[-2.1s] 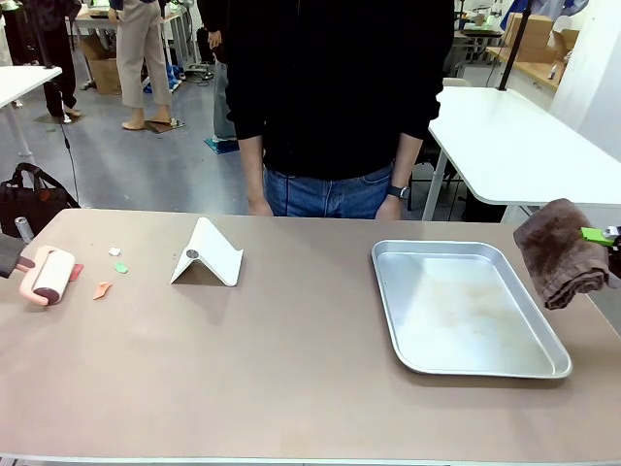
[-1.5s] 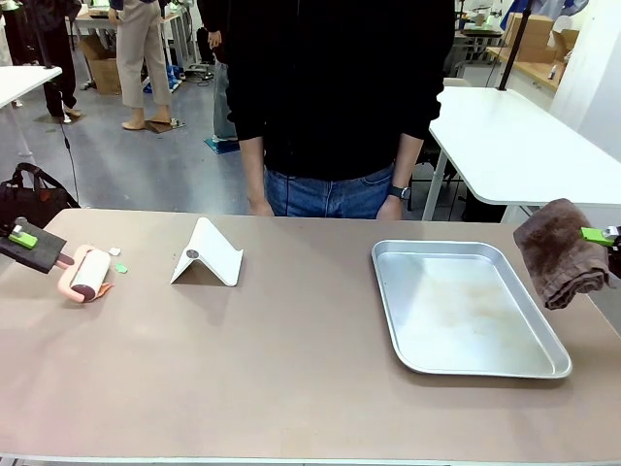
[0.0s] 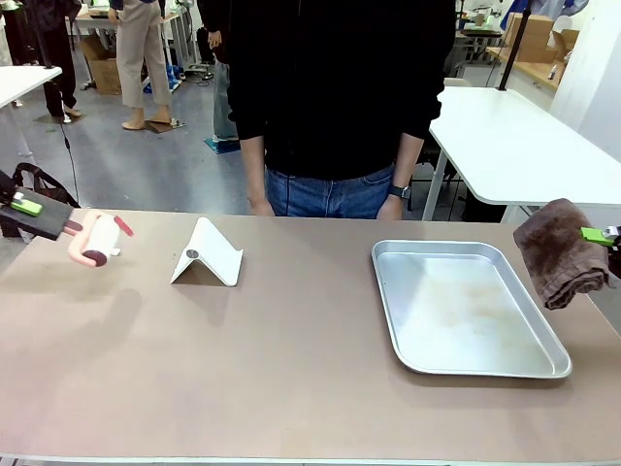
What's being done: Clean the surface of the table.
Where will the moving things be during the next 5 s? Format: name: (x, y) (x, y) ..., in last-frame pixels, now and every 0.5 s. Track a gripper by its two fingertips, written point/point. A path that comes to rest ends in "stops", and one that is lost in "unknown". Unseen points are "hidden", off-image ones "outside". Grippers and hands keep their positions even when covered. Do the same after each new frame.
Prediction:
pink lint roller with black handle: (70, 228) (31, 237) (24, 248) (37, 243) (65, 240) (96, 238) (82, 224) (45, 221) (17, 228) (5, 223) (3, 219)
red paper scrap: (123, 226) (74, 231) (65, 244) hidden hidden (136, 240) (129, 228) (93, 216) (45, 213) (14, 211) (5, 209)
orange paper scrap: hidden hidden hidden hidden hidden (124, 251) (107, 240) (63, 234) hidden hidden hidden
robot's left gripper: (36, 212)/(33, 220) outside outside (5, 223)/outside (40, 222)/(35, 228) (77, 222)/(73, 228) (61, 211)/(57, 217) outside outside outside outside

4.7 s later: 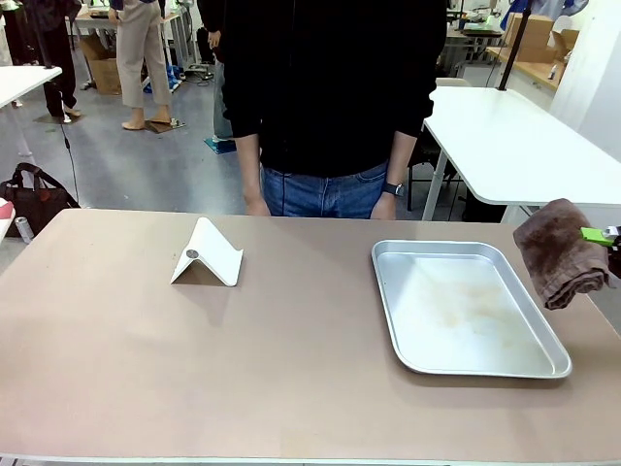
pink lint roller with black handle: (2, 219) (3, 219) (3, 219) (16, 216) (37, 210) (58, 204) (84, 209) (115, 213) (153, 216) (192, 219) (204, 227)
brown folded towel: (563, 252) (563, 252) (563, 252) (535, 241) (489, 221) (443, 202) (416, 219) (390, 230) (370, 233) (349, 235) (337, 258)
red paper scrap: (4, 210) (6, 209) (6, 209) (33, 207) (78, 202) (123, 197) (150, 207) (179, 213) (209, 214) (239, 215) hidden
orange paper scrap: hidden hidden hidden hidden hidden (82, 213) (111, 221) (144, 226) (183, 227) (223, 227) (233, 238)
robot's left gripper: outside outside outside outside outside outside (59, 185)/(59, 197) (93, 176)/(92, 187) (168, 184)/(165, 194) (177, 202)/(174, 212) (194, 210)/(189, 217)
robot's right gripper: (577, 241)/(580, 237) (577, 241)/(580, 236) (577, 241)/(580, 236) (577, 241)/(580, 237) (550, 227)/(553, 223) (456, 189)/(457, 184) (403, 217)/(402, 213) (392, 216)/(391, 212) (359, 211)/(359, 207) (346, 226)/(345, 222) (330, 262)/(329, 258)

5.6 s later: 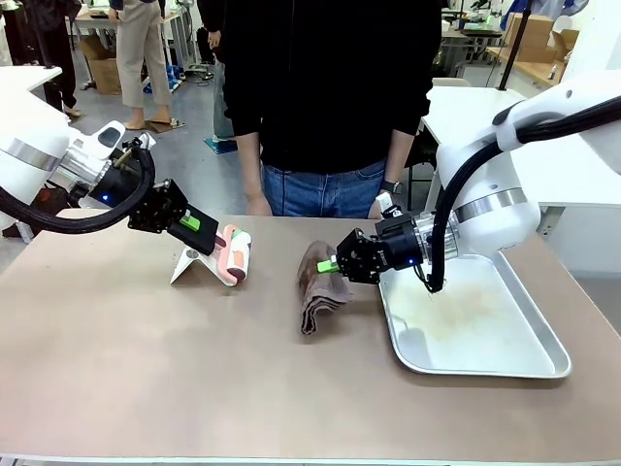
brown folded towel: (321, 286) (322, 291) (322, 294) (323, 294) (324, 295) (325, 298) (327, 300) (332, 301) (337, 300) (340, 301) (342, 305)
robot's left gripper: (199, 228)/(193, 233) (197, 226)/(191, 231) (197, 226)/(191, 231) (199, 224)/(192, 229) (200, 224)/(193, 229) (201, 224)/(194, 228) (205, 220)/(181, 236) (204, 219)/(176, 237) (194, 207)/(164, 227) (173, 184)/(144, 208) (148, 177)/(125, 205)
robot's right gripper: (320, 274)/(319, 271) (323, 279)/(321, 276) (324, 282)/(322, 278) (324, 282)/(322, 279) (326, 282)/(324, 278) (330, 287)/(328, 284) (340, 296)/(326, 275) (343, 295)/(327, 274) (352, 286)/(331, 263) (367, 265)/(345, 244) (394, 256)/(381, 228)

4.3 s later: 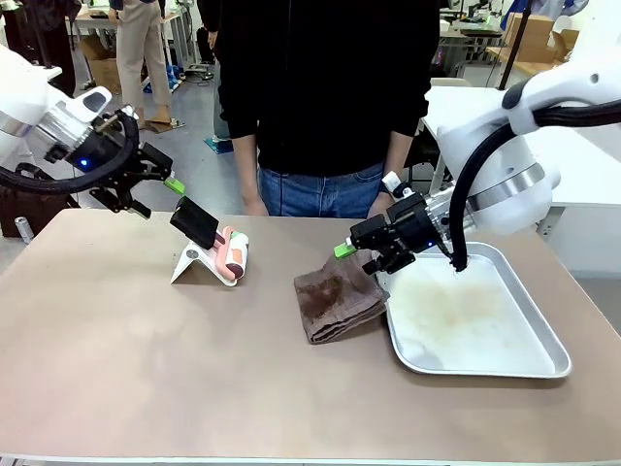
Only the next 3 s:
robot's left gripper: (182, 193)/(152, 215) (161, 177)/(134, 203) (110, 182)/(95, 216) (35, 195)/(44, 237) outside/(15, 243) outside/(10, 234) outside/(11, 236)
robot's right gripper: (359, 274)/(337, 254) (381, 254)/(362, 230) (434, 257)/(437, 220) (510, 251)/(533, 206) (525, 252)/(551, 207) stops

